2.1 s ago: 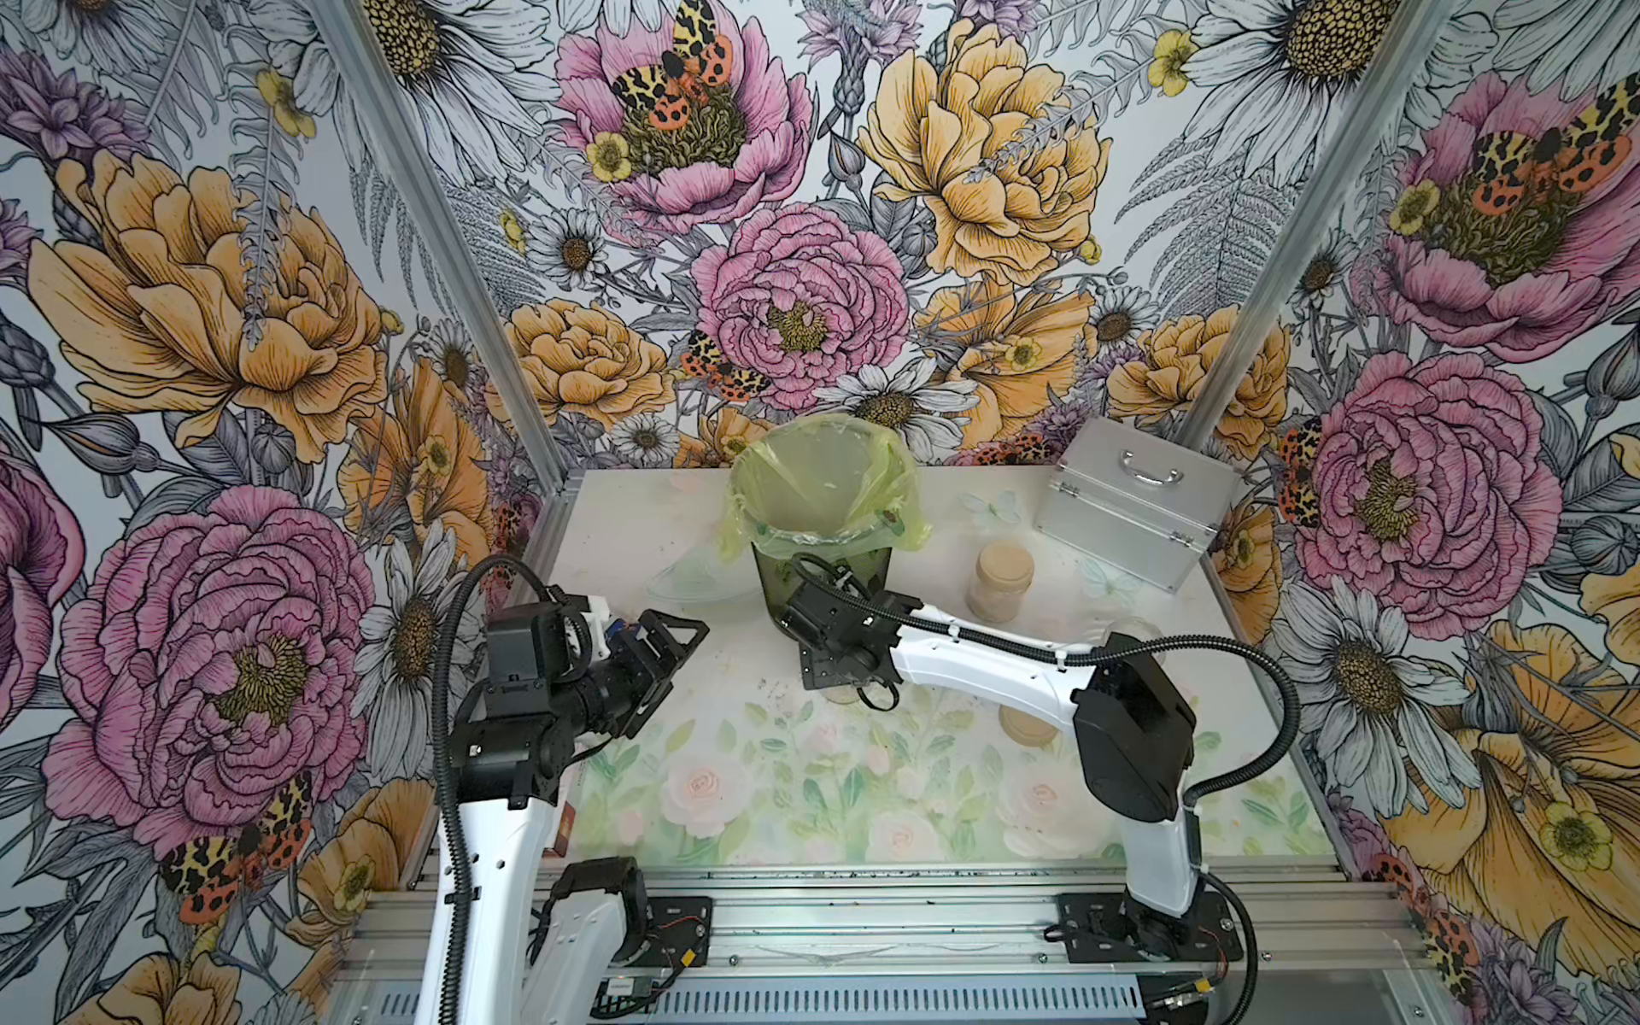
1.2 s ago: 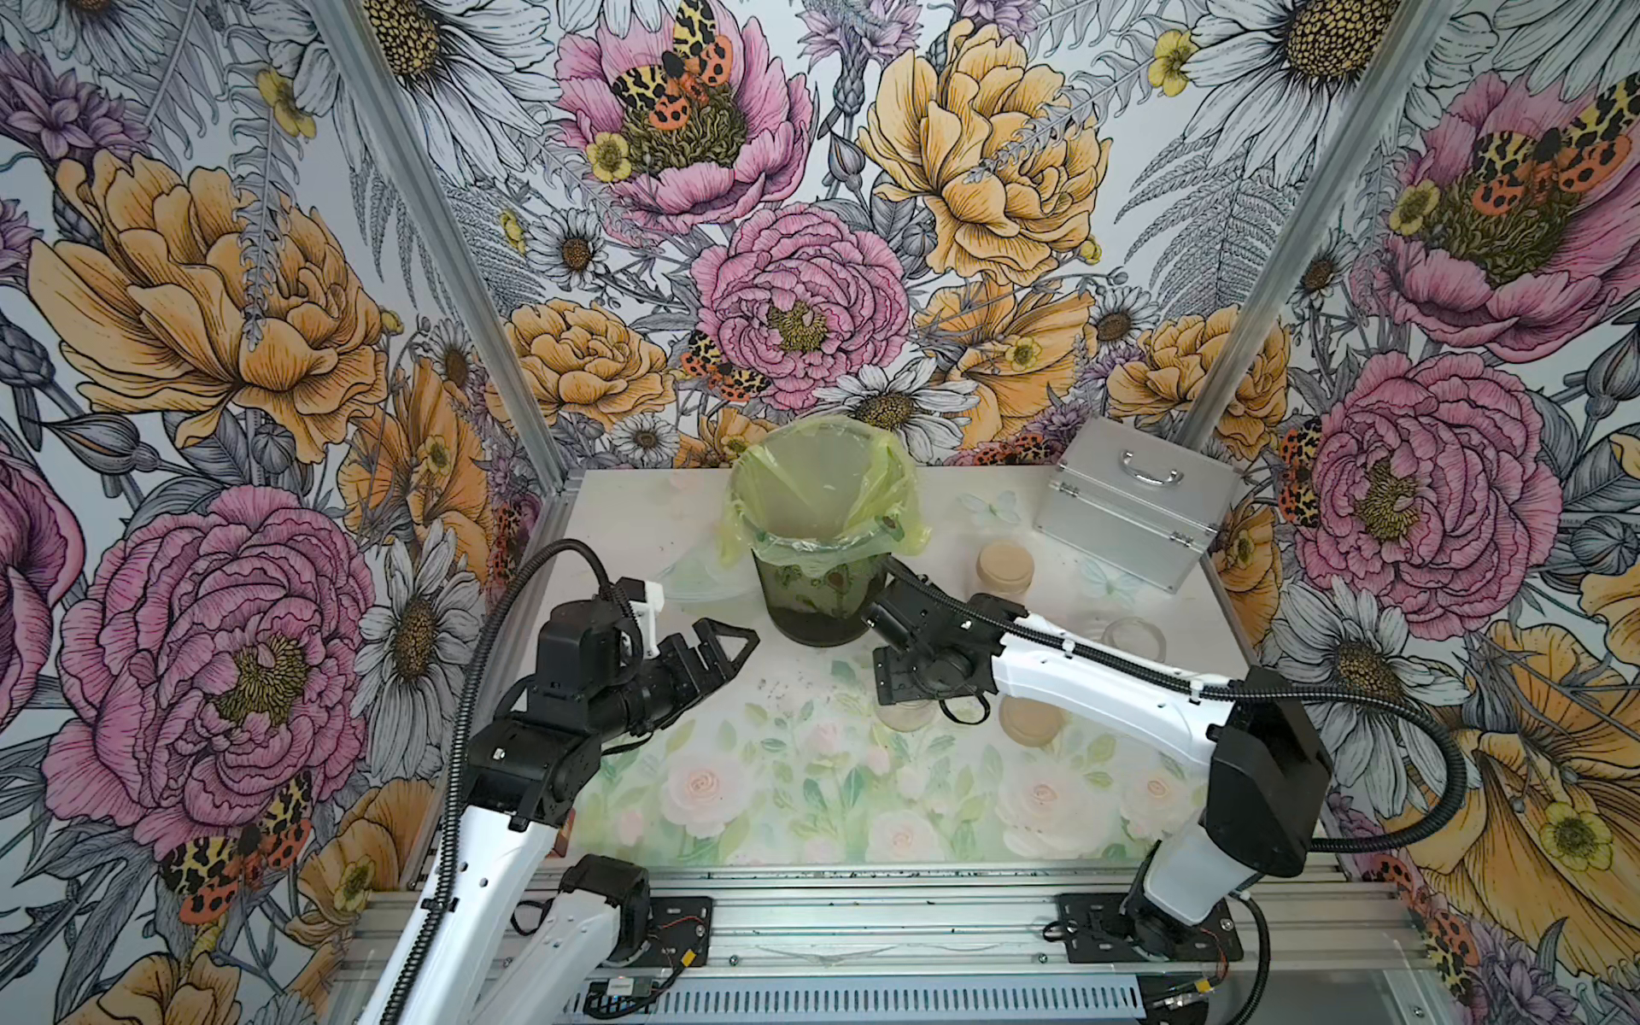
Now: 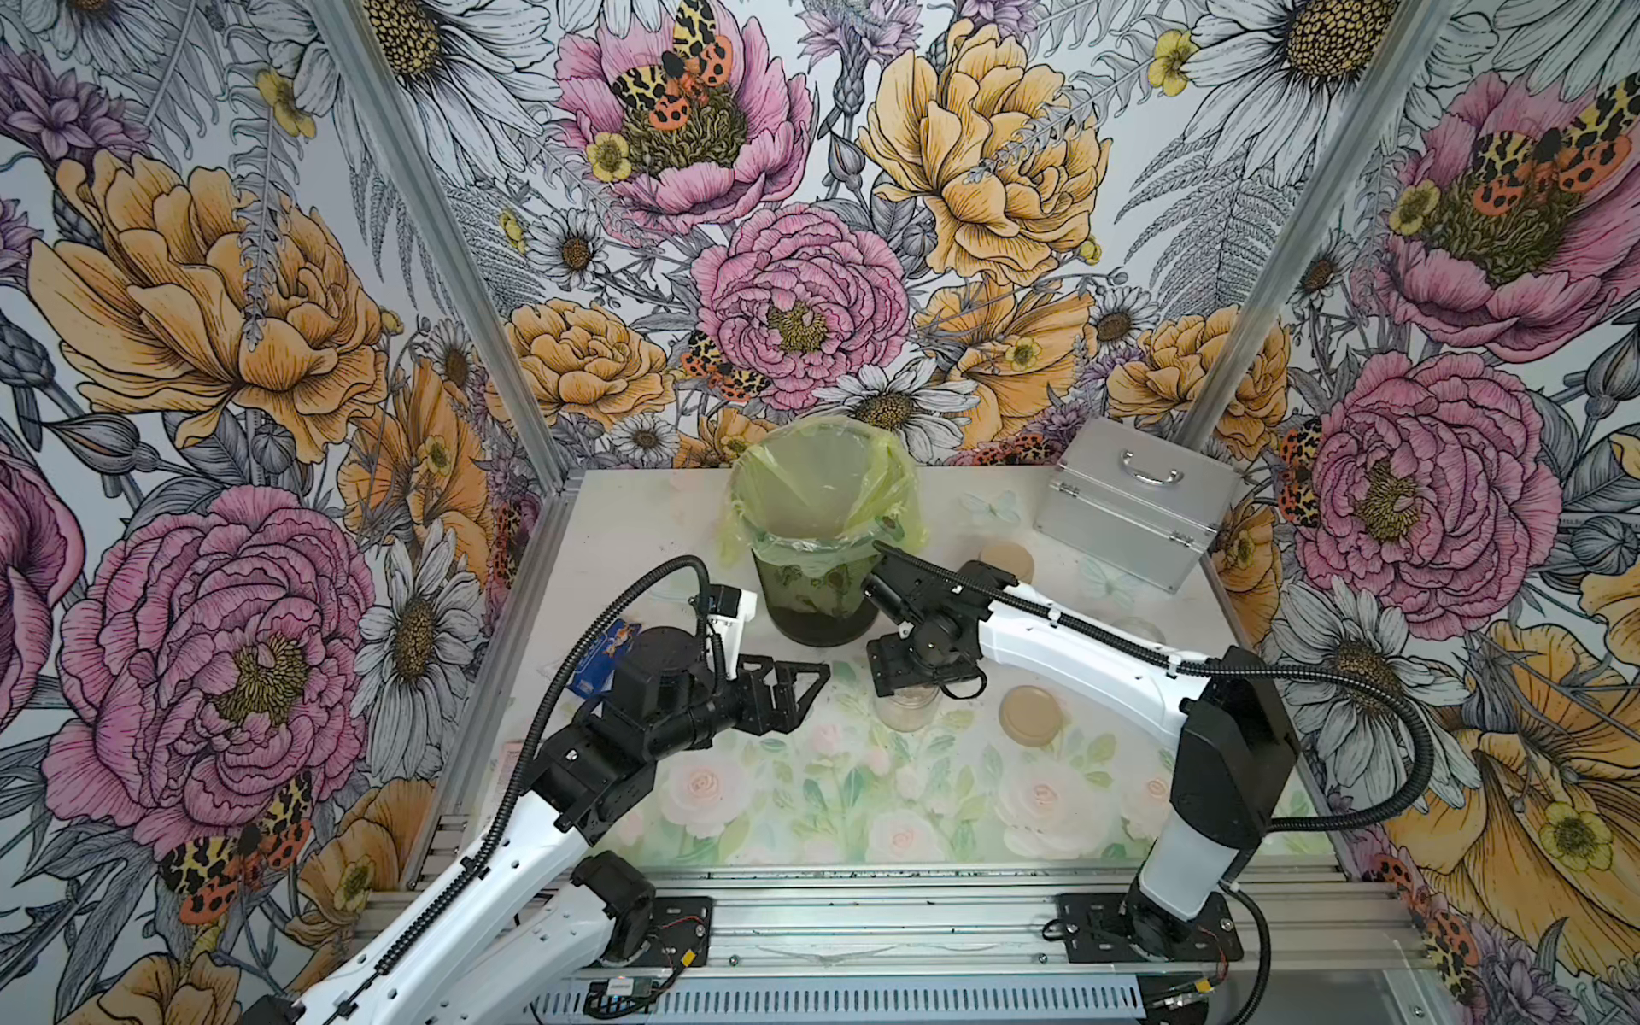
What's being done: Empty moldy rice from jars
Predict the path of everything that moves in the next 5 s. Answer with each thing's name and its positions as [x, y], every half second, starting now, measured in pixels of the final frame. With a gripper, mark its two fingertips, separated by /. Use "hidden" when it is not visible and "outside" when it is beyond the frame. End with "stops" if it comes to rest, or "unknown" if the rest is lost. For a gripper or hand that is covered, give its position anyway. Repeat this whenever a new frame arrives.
robot's left gripper: [773, 662]/[827, 671] [775, 667]/[829, 677] [778, 669]/[833, 679] [816, 671]/[871, 692] [816, 669]/[872, 692] [838, 683]/[893, 711] [870, 694]/[924, 727] [870, 689]/[924, 721] [859, 685]/[914, 716] [799, 649]/[855, 667] [779, 660]/[833, 675]
robot's right gripper: [882, 682]/[938, 671] [880, 688]/[936, 676] [877, 681]/[933, 671] [895, 655]/[954, 651] [899, 669]/[957, 664] [949, 654]/[1007, 659] [953, 659]/[1008, 667] [942, 677]/[1000, 684] [946, 674]/[1006, 682] [924, 638]/[989, 643] [899, 670]/[961, 667]

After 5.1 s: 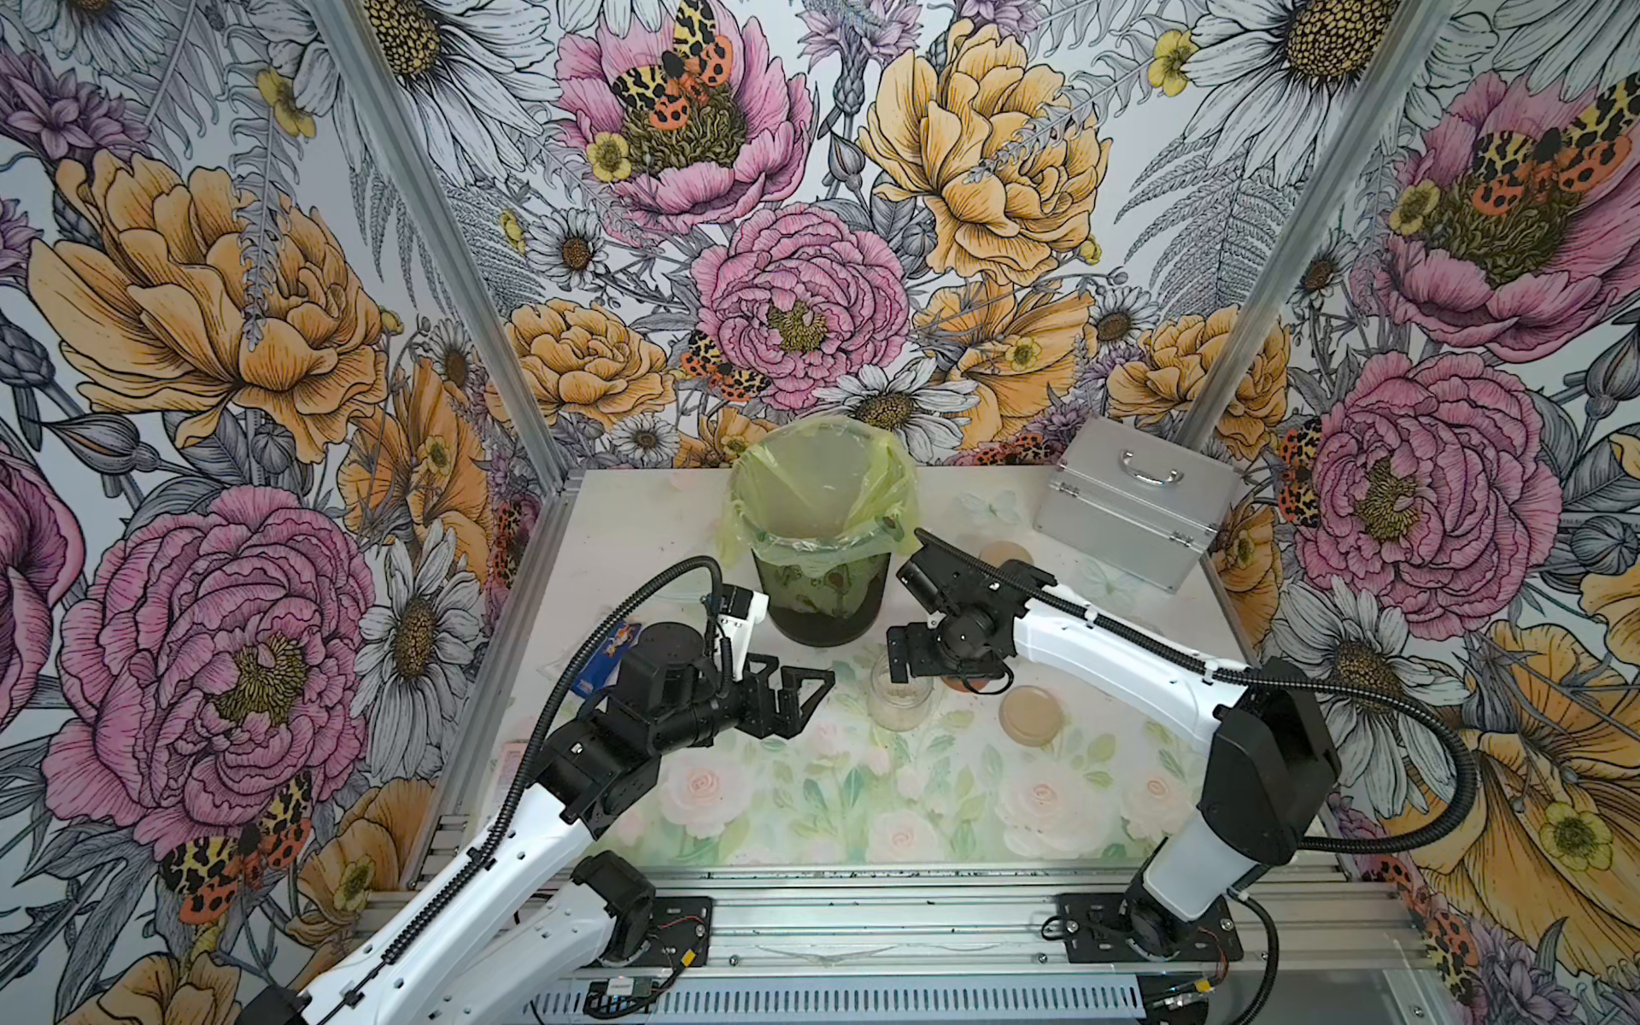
clear glass jar: [899, 692] [899, 692] [899, 692] [899, 692] [899, 691] [899, 680] [896, 661] [892, 647] stops
robot's left gripper: [779, 663]/[832, 678] [779, 669]/[832, 684] [775, 675]/[827, 688] [774, 675]/[826, 688] [776, 675]/[829, 689] [814, 677]/[862, 715] [841, 664]/[886, 714] [861, 638]/[906, 695] [875, 617]/[919, 677] stops
robot's right gripper: [894, 670]/[960, 668] [871, 673]/[938, 668] [866, 682]/[931, 676] [870, 682]/[927, 676] [872, 684]/[929, 678] [870, 663]/[930, 662] [873, 637]/[933, 644] [876, 625]/[934, 639] [876, 616]/[932, 634] stops

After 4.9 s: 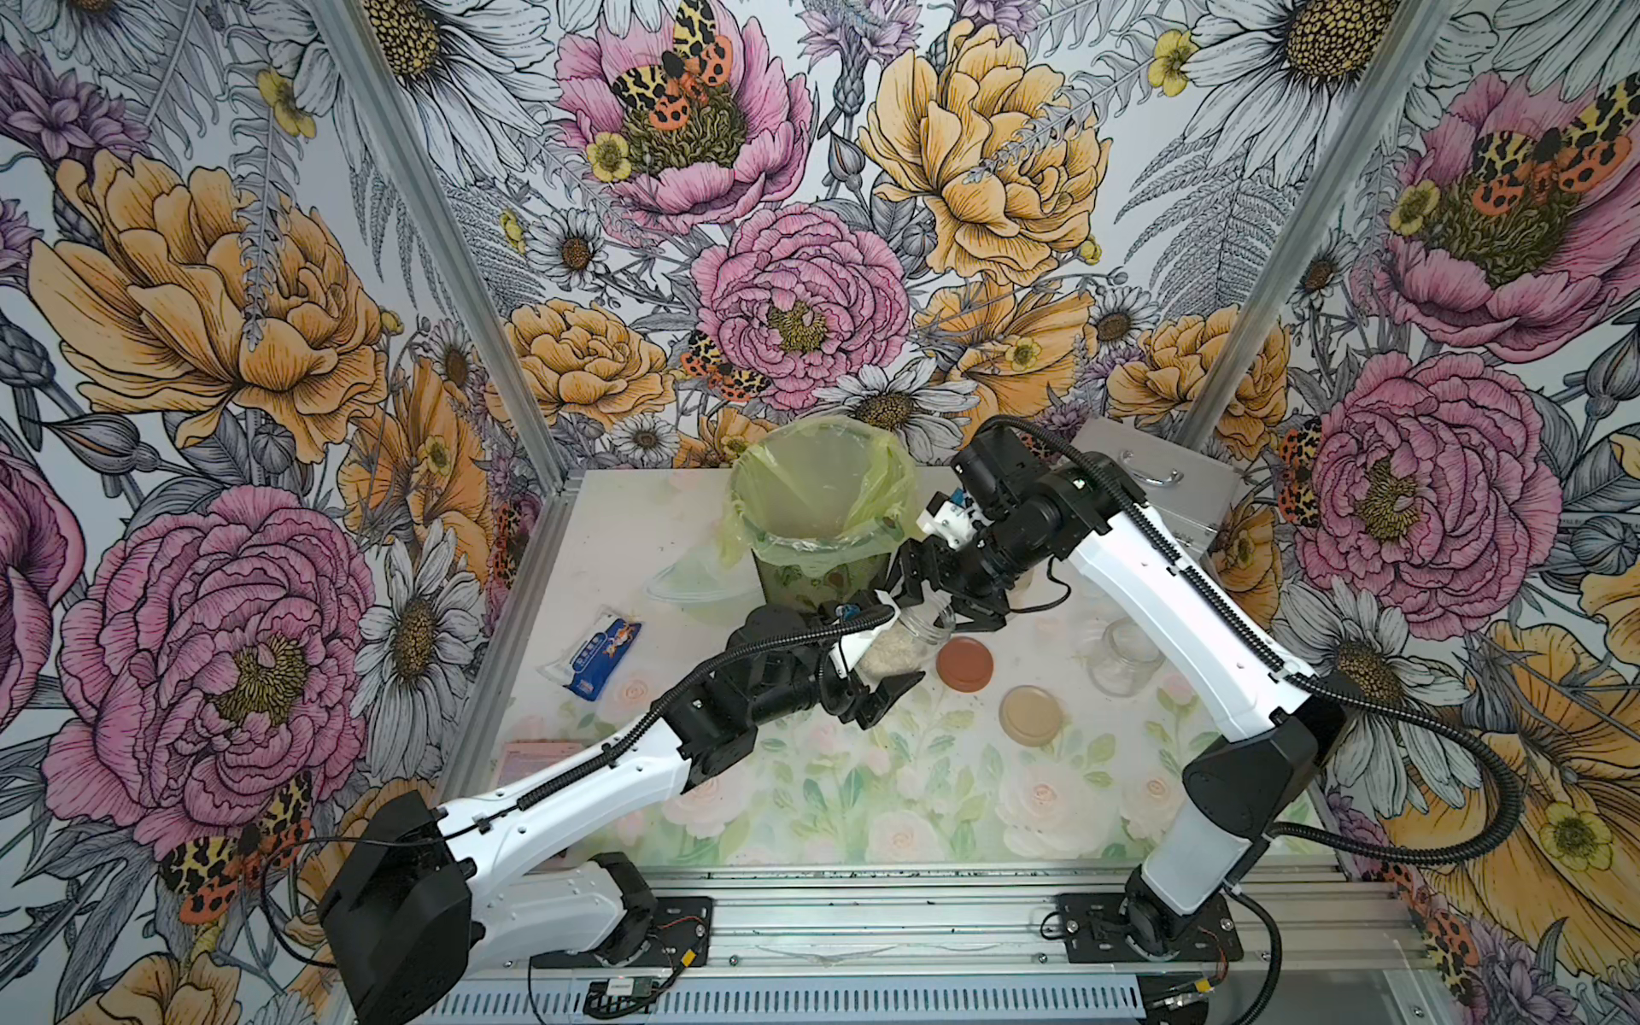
clear glass jar: [899, 638] [890, 633] [876, 621] [864, 610] [849, 581] [832, 538] [815, 503] [797, 484] [803, 482] [807, 479] [805, 466]
robot's left gripper: [881, 618]/[921, 674] [873, 612]/[917, 665] [851, 604]/[898, 655] [835, 602]/[883, 651] [822, 579]/[872, 625] [808, 536]/[864, 573] [801, 505]/[861, 515] [781, 499]/[825, 466] [801, 508]/[829, 452] [819, 513]/[833, 443] [821, 503]/[827, 430]
robot's right gripper: [878, 610]/[933, 629] [871, 599]/[924, 618] [851, 587]/[903, 606] [828, 558]/[884, 584] [847, 513]/[898, 544] [874, 485]/[928, 515] [885, 478]/[939, 509] [903, 484]/[956, 515] [901, 491]/[952, 522] [907, 488]/[960, 515] [896, 500]/[952, 517]

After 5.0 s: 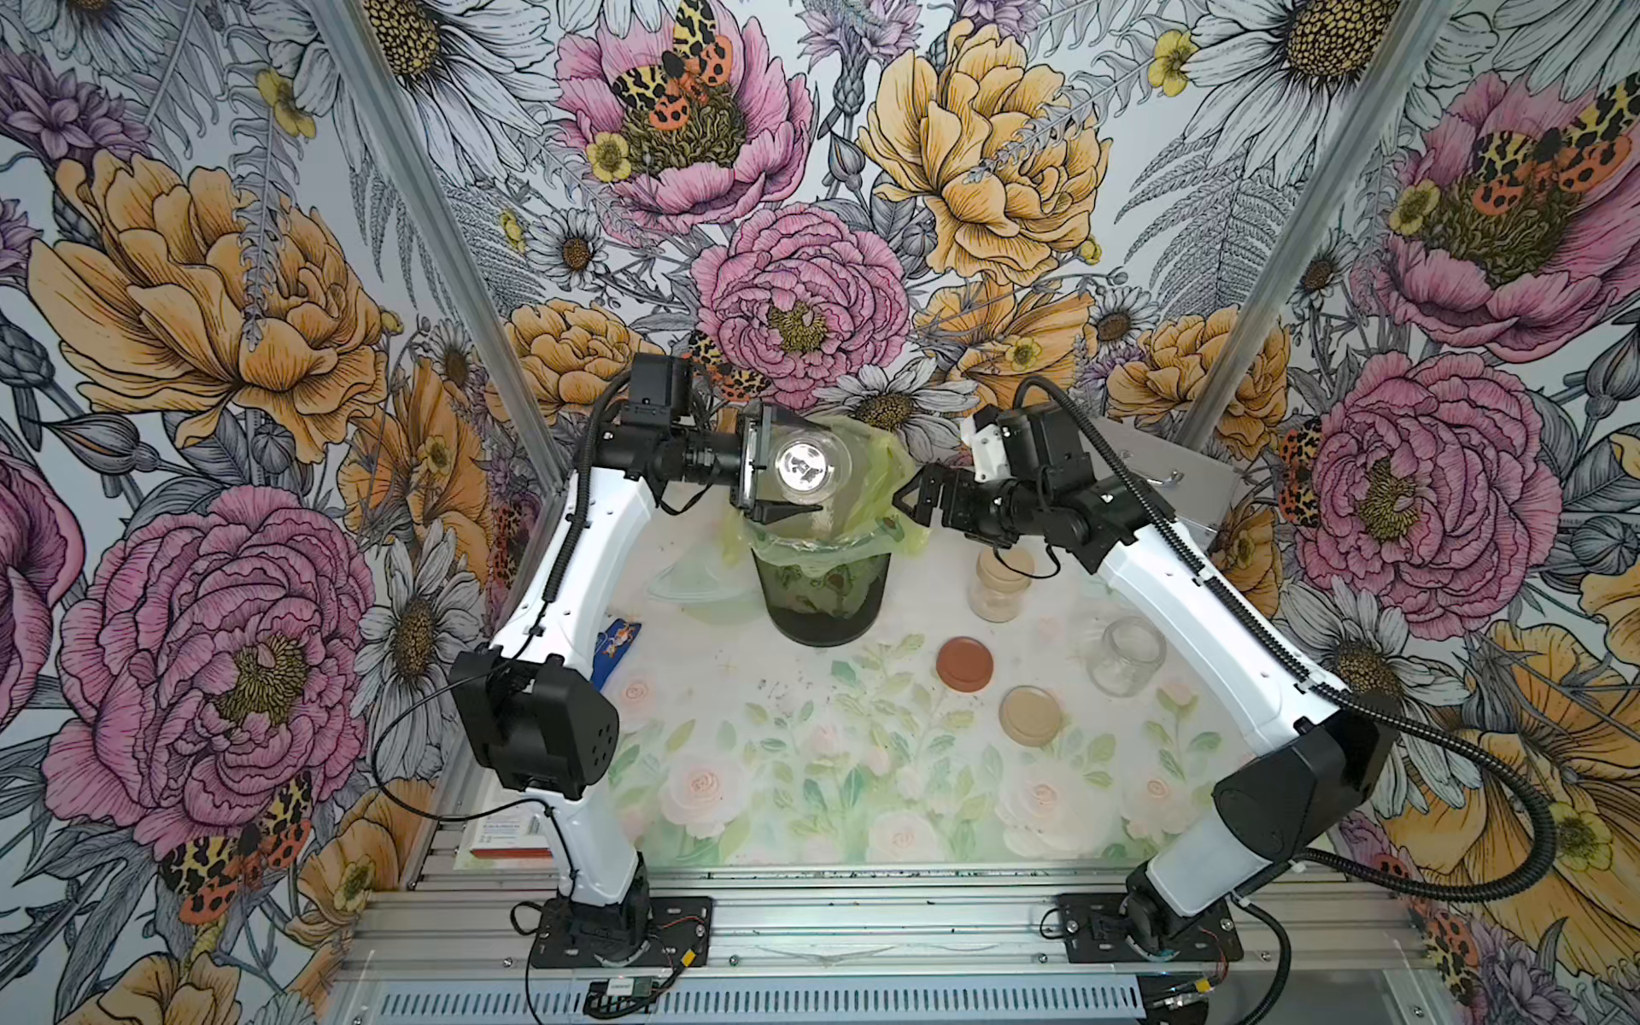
clear glass jar: [805, 466] [802, 433] [800, 433] [798, 436] [802, 436] [809, 432] [809, 435] [804, 441] [797, 445] stops
robot's left gripper: [821, 503]/[827, 430] [820, 467]/[822, 395] [819, 463]/[819, 391] [814, 469]/[813, 399] [827, 478]/[828, 407] [829, 467]/[832, 392] [827, 475]/[830, 401] [824, 481]/[827, 409] stops
robot's right gripper: [896, 500]/[952, 517] [886, 499]/[948, 492] [870, 508]/[928, 481] [857, 502]/[911, 459] [840, 496]/[890, 437] [825, 498]/[871, 434] [805, 499]/[851, 434] [798, 485]/[849, 426] [793, 475]/[840, 422] stops

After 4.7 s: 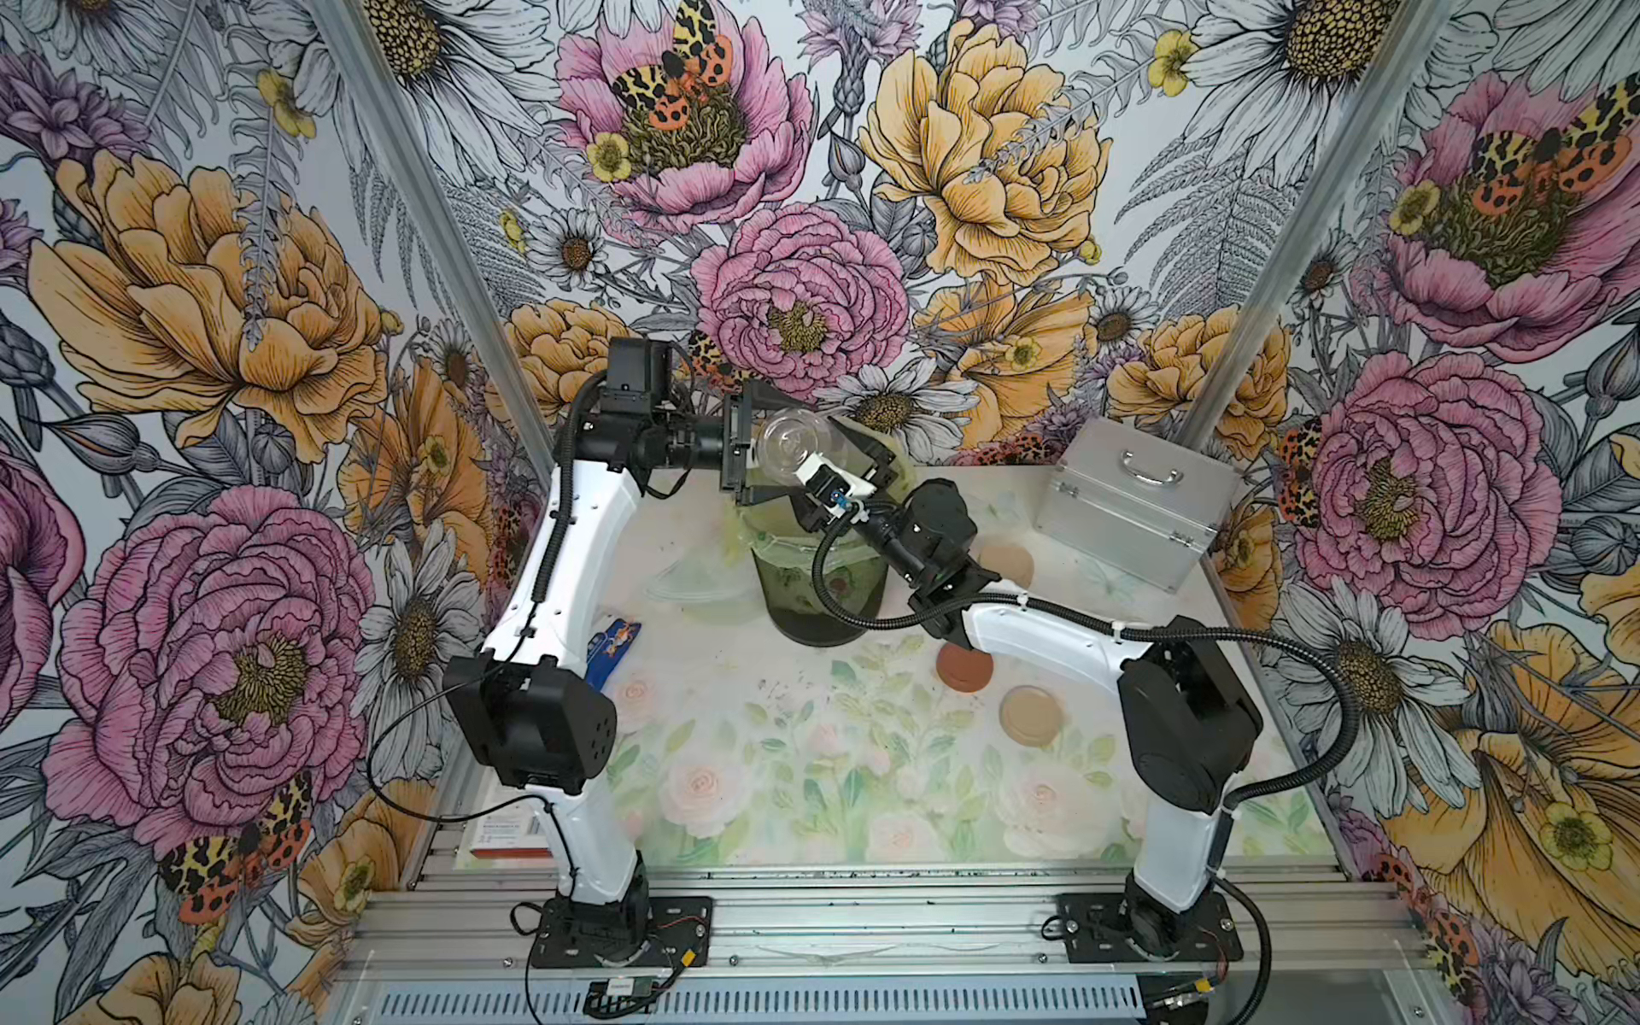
robot's left gripper: [816, 487]/[818, 411] [815, 480]/[817, 404] [812, 483]/[815, 408] [799, 480]/[802, 395] [797, 476]/[799, 392] [796, 462]/[798, 377] [801, 470]/[809, 390] [802, 469]/[812, 391] [804, 459]/[814, 381] [800, 454]/[809, 376] [781, 436]/[786, 357]

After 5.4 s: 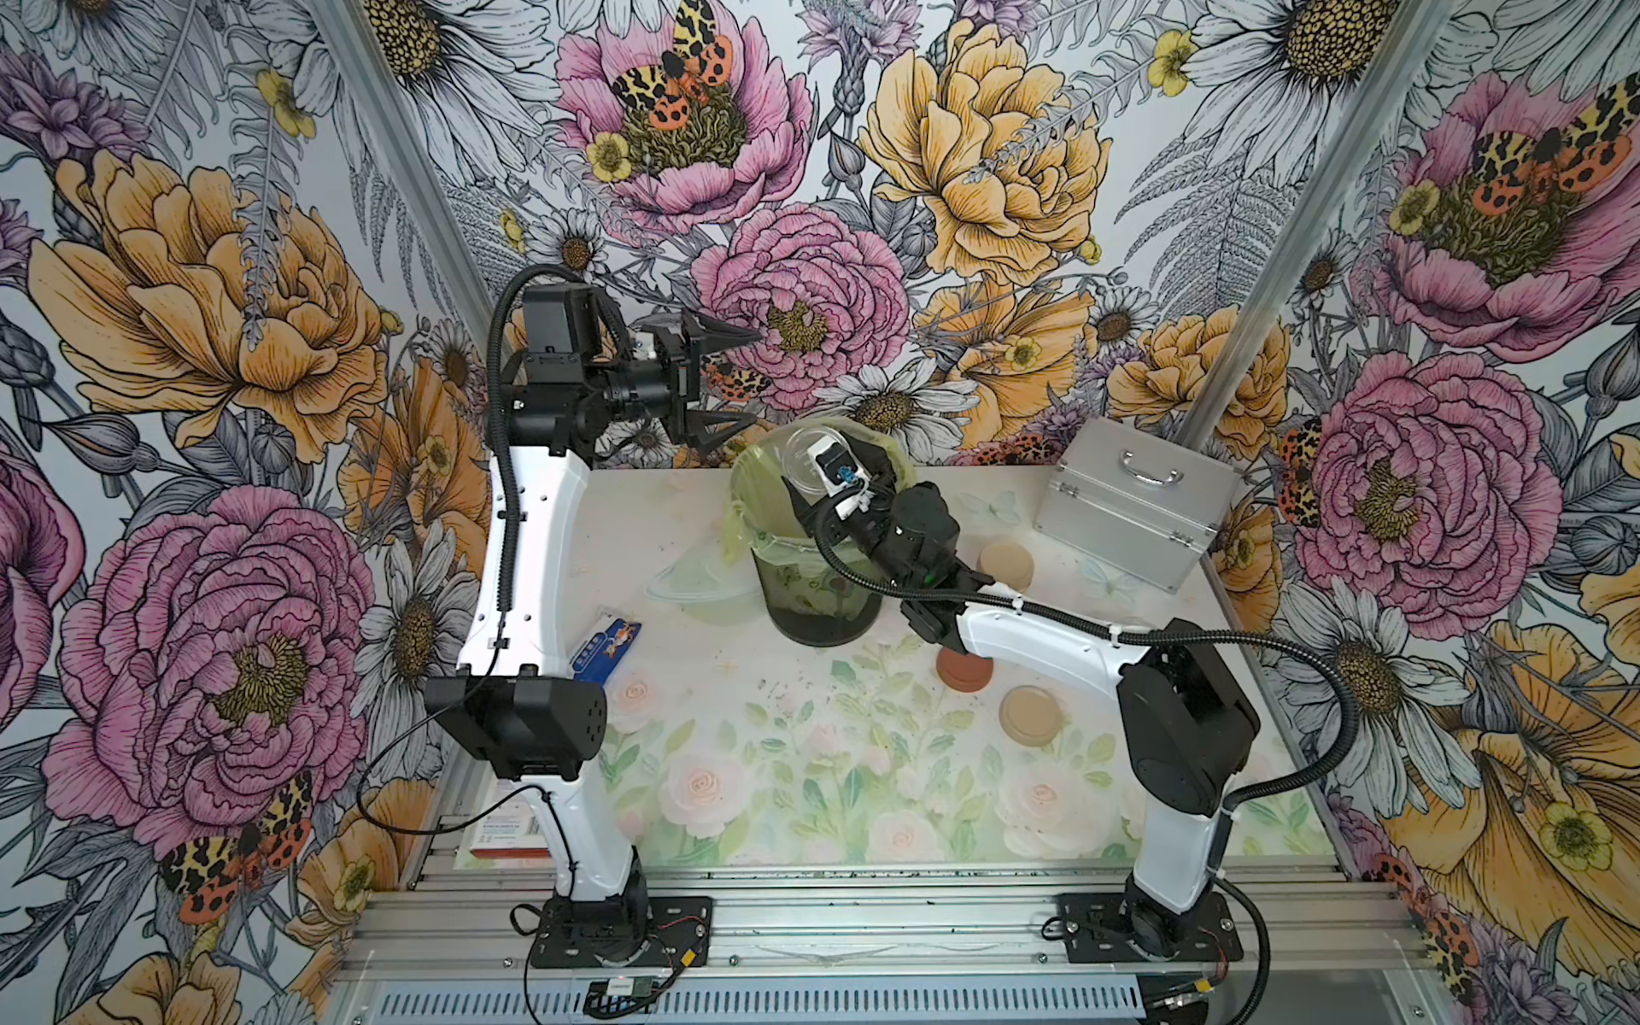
clear glass jar: [810, 459] [815, 425] [837, 438] [864, 461] [896, 540] [906, 622] [905, 693] [890, 728] stops
robot's left gripper: [754, 414]/[758, 336] [735, 410]/[748, 341] [719, 446]/[745, 390] [750, 502]/[787, 459] [780, 550]/[823, 519] [785, 624]/[831, 606] [771, 680]/[815, 667] [770, 679]/[813, 666] [771, 679]/[814, 666] [778, 651]/[822, 639] [800, 597]/[850, 588]
robot's right gripper: [785, 475]/[838, 437] [783, 443]/[840, 406] [797, 444]/[856, 416] [829, 459]/[889, 436] [862, 549]/[922, 521] [894, 632]/[952, 611] [893, 692]/[950, 676] [857, 726]/[913, 708] [854, 727]/[916, 708] [852, 700]/[917, 681] [902, 648]/[969, 642]

